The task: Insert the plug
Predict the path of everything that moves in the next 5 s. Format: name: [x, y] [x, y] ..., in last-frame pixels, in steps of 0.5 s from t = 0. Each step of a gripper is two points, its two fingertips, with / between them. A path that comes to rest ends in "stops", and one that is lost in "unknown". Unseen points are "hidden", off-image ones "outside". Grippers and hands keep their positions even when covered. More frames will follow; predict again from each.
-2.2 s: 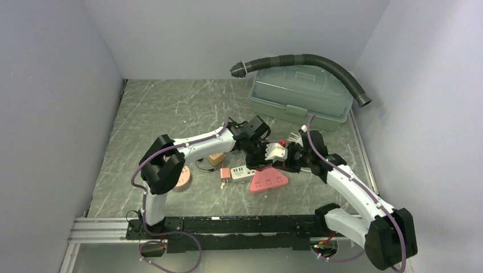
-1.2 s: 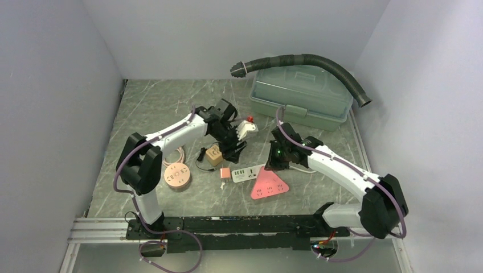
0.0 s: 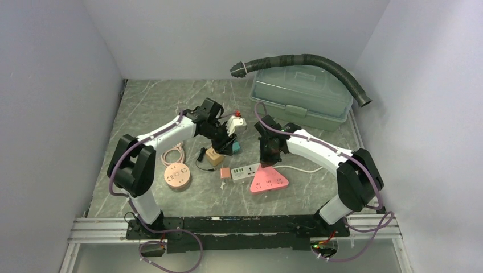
tan cube plug adapter: [215, 156] [215, 156] [215, 156] [215, 156] [215, 155] [215, 155] [215, 155] [215, 156] [211, 157] [190, 144] [180, 140]
robot's left gripper: [231, 149]/[233, 154] [227, 144]/[229, 150] [221, 140]/[224, 148] [215, 136]/[219, 144] [207, 130]/[212, 139] [186, 126]/[197, 138] [161, 142]/[175, 149] [160, 146]/[173, 152] [166, 140]/[178, 150] [167, 129]/[178, 151] [175, 128]/[184, 152]
robot's right gripper: [264, 166]/[264, 166] [263, 167]/[263, 167] [260, 165]/[260, 165] [257, 156]/[260, 156] [258, 162]/[264, 163] [233, 146]/[254, 143] [210, 160]/[228, 151] [211, 156]/[221, 150] [207, 156]/[217, 151] [190, 141]/[199, 138] [184, 136]/[191, 136]

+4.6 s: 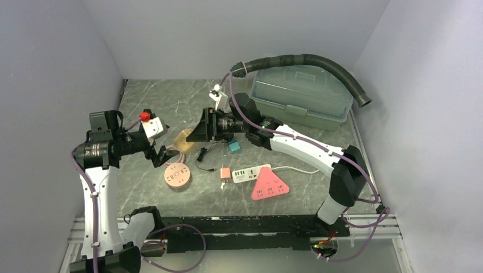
tan cube plug adapter: [184, 140] [181, 140] [187, 141] [194, 142] [192, 135] [188, 131] [186, 133] [184, 135] stops
robot's left gripper: [169, 127]/[179, 151] [181, 129]/[189, 152] [186, 130]/[192, 143] [194, 135]/[200, 145] [197, 129]/[203, 134] [183, 129]/[189, 122] [182, 131]/[188, 122] [180, 134]/[186, 125] [179, 135]/[186, 125] [179, 134]/[185, 124] [177, 131]/[183, 121]
robot's right gripper: [188, 139]/[196, 138] [183, 137]/[190, 137] [185, 136]/[194, 137] [216, 128]/[227, 117] [224, 138]/[240, 122] [195, 162]/[211, 140] [175, 154]/[196, 138] [184, 144]/[200, 127] [183, 148]/[196, 130] [175, 143]/[189, 127] [180, 136]/[185, 129]

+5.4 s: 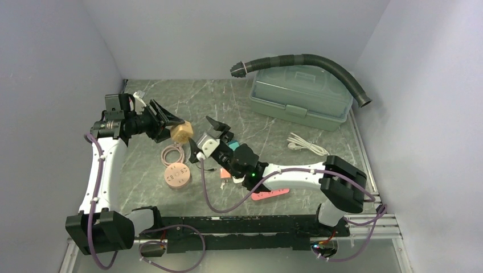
tan cube plug adapter: [182, 132] [181, 133] [181, 133] [184, 133] [188, 133] [202, 138] [214, 143] [217, 146] [215, 156] [216, 162] [222, 162]
robot's left gripper: [177, 132]/[183, 121] [177, 133]/[183, 122] [177, 133]/[183, 122] [176, 133]/[182, 122] [168, 133]/[182, 119] [157, 142]/[173, 152] [159, 167]/[166, 183] [168, 166]/[171, 181] [179, 162]/[182, 175] [166, 165]/[170, 178] [172, 169]/[174, 180]
robot's right gripper: [188, 138]/[205, 117] [182, 148]/[195, 126] [176, 144]/[187, 126] [176, 141]/[184, 129] [185, 142]/[193, 129] [199, 130]/[211, 120] [211, 144]/[223, 136] [217, 145]/[229, 139] [218, 152]/[230, 146] [207, 165]/[218, 159] [217, 165]/[228, 161]

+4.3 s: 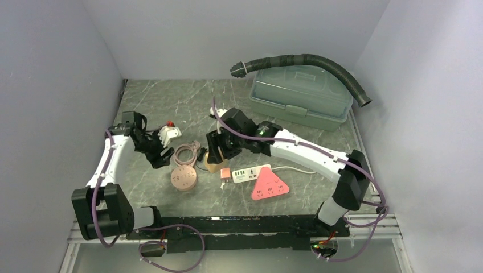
tan cube plug adapter: [214, 161] [220, 162] [226, 162] [229, 160] [231, 159] [229, 163] [225, 170] [218, 169] [209, 163] [200, 158] [196, 165]
robot's left gripper: [165, 150]/[171, 164] [169, 171]/[172, 181] [168, 162]/[173, 176] [180, 154]/[194, 162] [178, 157]/[192, 160] [184, 155]/[187, 157] [185, 146]/[185, 146] [173, 120]/[186, 130] [165, 157]/[178, 168] [153, 153]/[168, 157] [152, 152]/[167, 157]
robot's right gripper: [210, 160]/[221, 154] [211, 167]/[222, 162] [221, 161]/[232, 157] [225, 154]/[236, 150] [227, 156]/[238, 152] [229, 158]/[240, 154] [221, 167]/[231, 162] [212, 163]/[220, 155] [204, 157]/[209, 148] [198, 162]/[199, 151] [192, 167]/[191, 155]

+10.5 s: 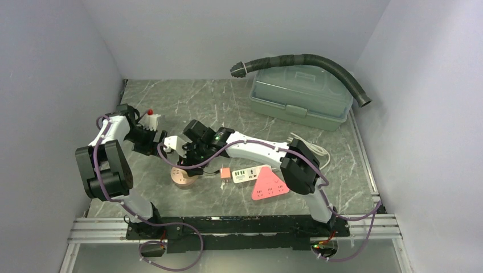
tan cube plug adapter: [191, 167] [192, 165] [192, 163] [192, 162] [192, 160] [191, 157] [191, 158] stops
robot's right gripper: [190, 174]/[191, 161] [191, 172]/[193, 160] [190, 169]/[193, 157] [189, 169]/[192, 157] [188, 167]/[191, 155] [189, 158]/[193, 146] [190, 163]/[193, 152] stops

